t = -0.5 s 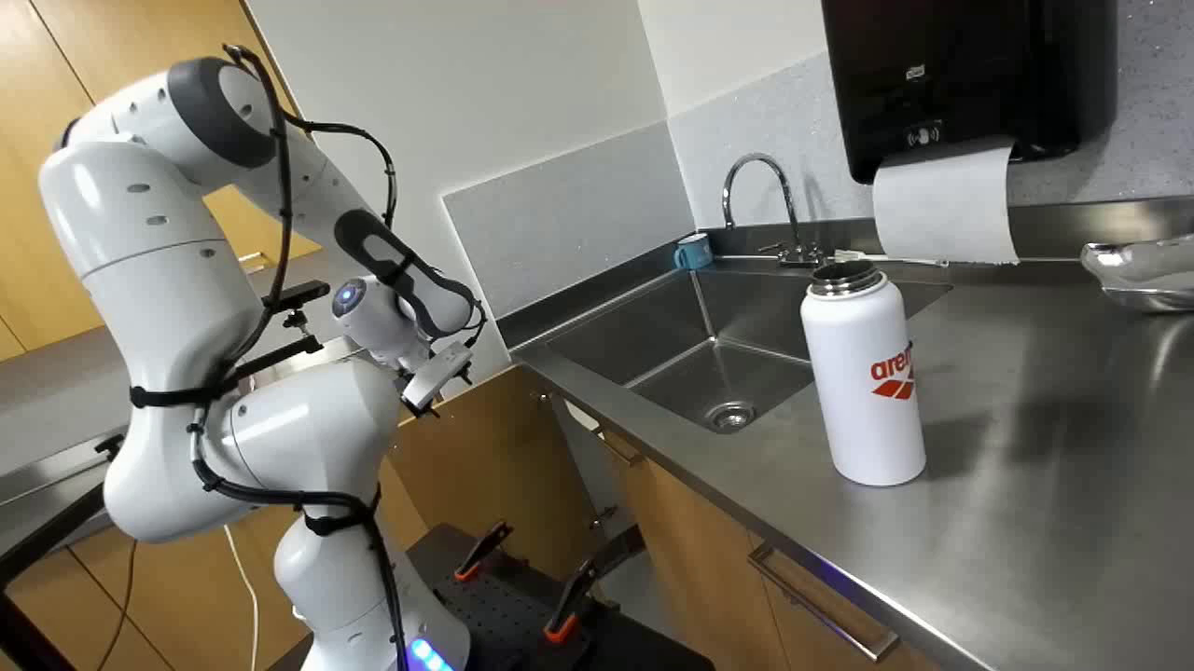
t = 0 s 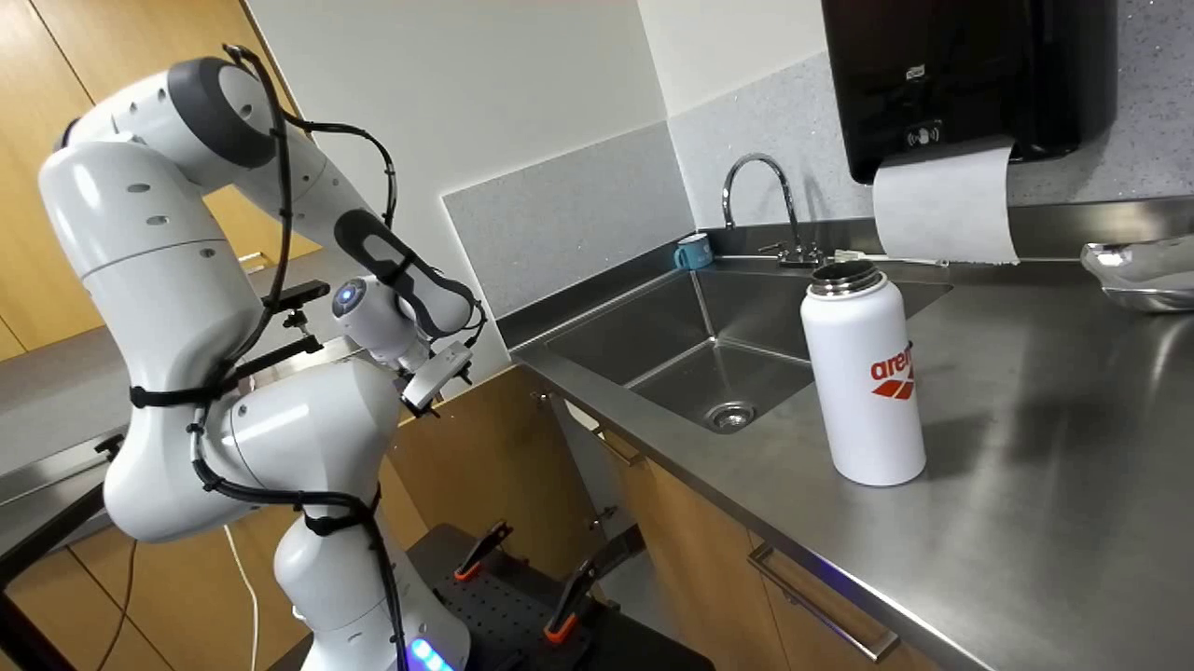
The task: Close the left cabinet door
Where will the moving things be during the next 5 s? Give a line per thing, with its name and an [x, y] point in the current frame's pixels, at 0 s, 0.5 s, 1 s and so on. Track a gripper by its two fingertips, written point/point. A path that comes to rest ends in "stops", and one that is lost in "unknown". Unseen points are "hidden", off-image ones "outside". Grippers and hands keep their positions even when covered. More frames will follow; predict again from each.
gripper: [464, 385]/[436, 415] [464, 385]/[436, 415] [444, 376]/[417, 406] [436, 384]/[414, 408] [415, 387]/[407, 394] [394, 415]/[393, 415] [395, 409]/[395, 410] [401, 410]/[401, 410] [405, 416]/[404, 416] stops

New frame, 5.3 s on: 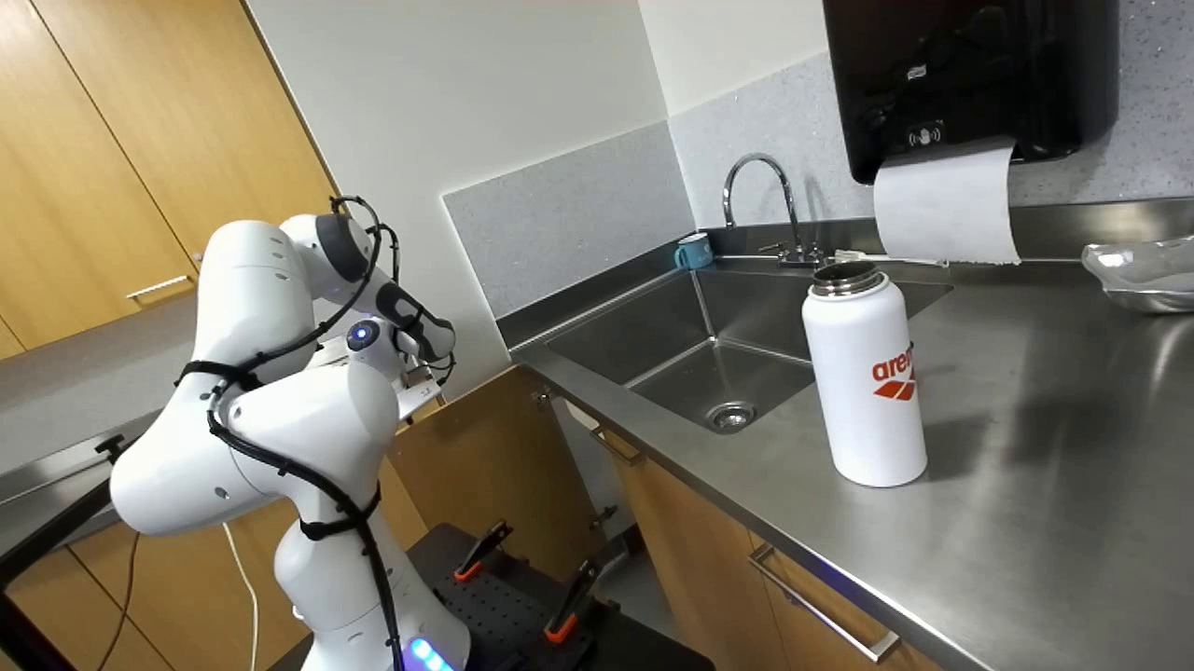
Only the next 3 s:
wooden cabinet door: [496, 488] [498, 492] [504, 496] [519, 498] [547, 496] [572, 493] [597, 490]
gripper: [408, 422]/[408, 422] [412, 426]/[412, 426] [422, 429]/[422, 429] [447, 430]/[446, 430] [491, 421]/[491, 422] [532, 409]/[532, 409] [554, 429]/[554, 430]

